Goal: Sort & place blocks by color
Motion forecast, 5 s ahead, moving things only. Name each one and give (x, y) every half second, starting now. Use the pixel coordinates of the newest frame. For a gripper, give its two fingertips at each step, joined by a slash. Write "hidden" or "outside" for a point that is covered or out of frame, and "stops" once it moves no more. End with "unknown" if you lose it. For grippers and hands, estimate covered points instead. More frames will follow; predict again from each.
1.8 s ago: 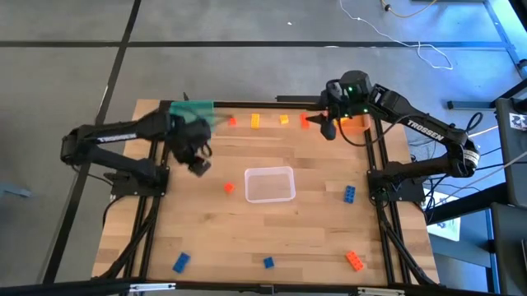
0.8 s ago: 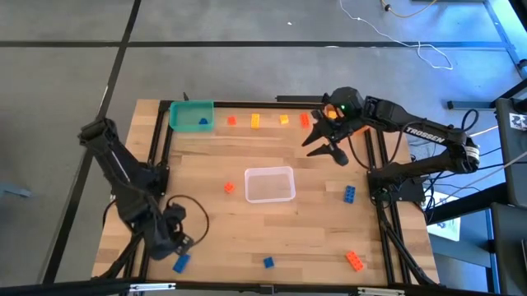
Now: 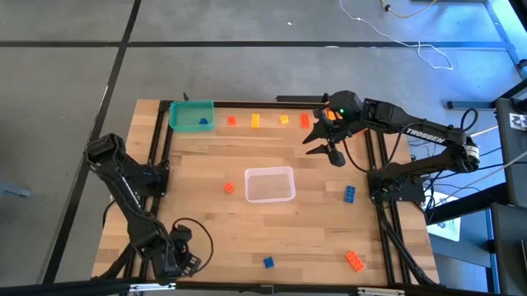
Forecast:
robot's left gripper: (179, 260)/(187, 265) (186, 256)/(194, 259) (190, 254)/(197, 257) (185, 257)/(193, 259) (179, 259)/(192, 261) (178, 260)/(191, 264) (177, 259)/(191, 263) (177, 257)/(190, 261) (177, 259)/(184, 261) (188, 235)/(194, 239) (203, 178)/(210, 181)

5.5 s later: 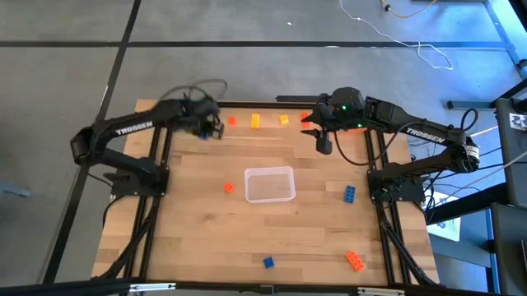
long blue block: (203, 132) (200, 126) (196, 121) (195, 118) (195, 118) hidden (195, 118) stops
robot's left gripper: (203, 128)/(210, 130) (187, 108)/(194, 109) (190, 110)/(196, 112) (190, 111)/(199, 113) (196, 101)/(205, 104) (222, 131)/(225, 138) (221, 168)/(224, 178) (224, 183)/(224, 194) (232, 185)/(228, 194) stops

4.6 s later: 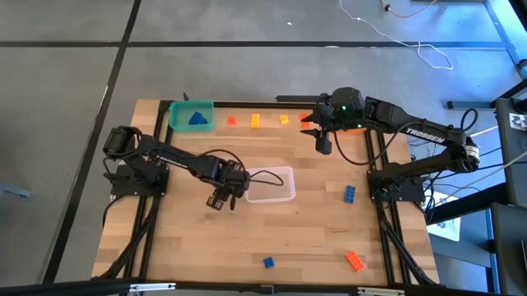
robot's right gripper: (300, 132)/(301, 122) (300, 132)/(301, 122) (300, 132)/(301, 122) (300, 132)/(301, 122) (300, 132)/(301, 122) (300, 132)/(301, 122) (300, 132)/(301, 122) (300, 132)/(301, 122) (302, 134)/(303, 124) (307, 147)/(306, 137) (316, 155)/(315, 146)

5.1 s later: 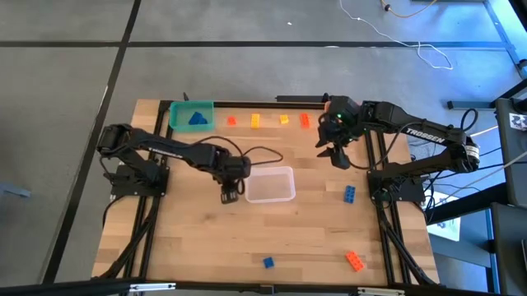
robot's left gripper: (235, 181)/(235, 188) (260, 174)/(261, 181) (261, 181)/(262, 188) (261, 181)/(262, 188) (262, 180)/(264, 188) (262, 175)/(264, 183) (255, 148)/(258, 155) (241, 129)/(245, 137) (236, 120)/(241, 128) stops
robot's right gripper: (317, 157)/(316, 148) (319, 158)/(318, 149) (319, 158)/(318, 149) (319, 158)/(318, 149) (319, 158)/(318, 149) (316, 148)/(318, 140) (299, 132)/(304, 127) (300, 118)/(307, 115) (303, 117)/(310, 115) (302, 120)/(309, 117) (302, 126)/(309, 123)

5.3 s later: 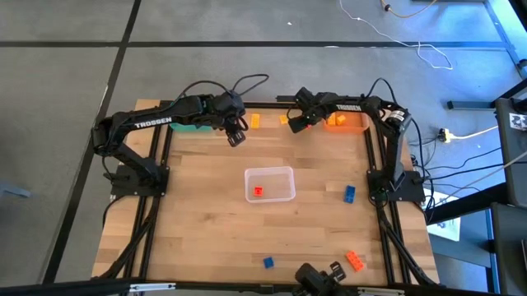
long red-orange block: (307, 121) (294, 126) (284, 153) (282, 172) (280, 177) (279, 182) stops
robot's left gripper: (235, 119)/(240, 126) (233, 120)/(237, 128) (225, 120)/(230, 128) (223, 119)/(228, 126) (223, 119)/(228, 126) (223, 119)/(227, 126) (222, 117)/(226, 124) (223, 112)/(229, 116) (228, 115)/(231, 121) stops
robot's right gripper: (302, 125)/(307, 122) (297, 126)/(300, 121) (290, 162)/(288, 157) (286, 181)/(282, 176) (282, 183)/(277, 178) (281, 182)/(276, 175) (281, 180)/(276, 173) (274, 153)/(271, 145) (272, 125)/(270, 116) (274, 120)/(273, 112) (274, 118)/(273, 110)

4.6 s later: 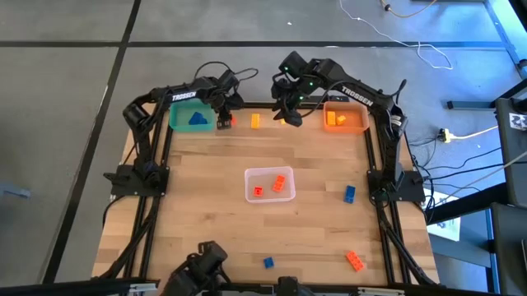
small red-orange block: (231, 121) (231, 121) (232, 120) (233, 120) (233, 120) (229, 119) (243, 136) (258, 174) (264, 180) stops
robot's left gripper: (230, 113)/(230, 120) (231, 113)/(232, 120) (232, 115)/(233, 122) (234, 115)/(235, 122) (234, 120)/(235, 125) (230, 118)/(231, 123) (243, 137)/(243, 143) (259, 174)/(259, 181) (259, 180)/(260, 187) (260, 180)/(261, 188) (259, 162)/(261, 171)
robot's right gripper: (274, 120)/(273, 112) (274, 118)/(273, 110) (274, 118)/(273, 110) (274, 118)/(273, 110) (274, 118)/(273, 110) (280, 121)/(278, 113) (296, 126)/(294, 118) (304, 134)/(299, 126) (310, 133)/(304, 125) (317, 130)/(312, 121) (345, 159)/(340, 149)

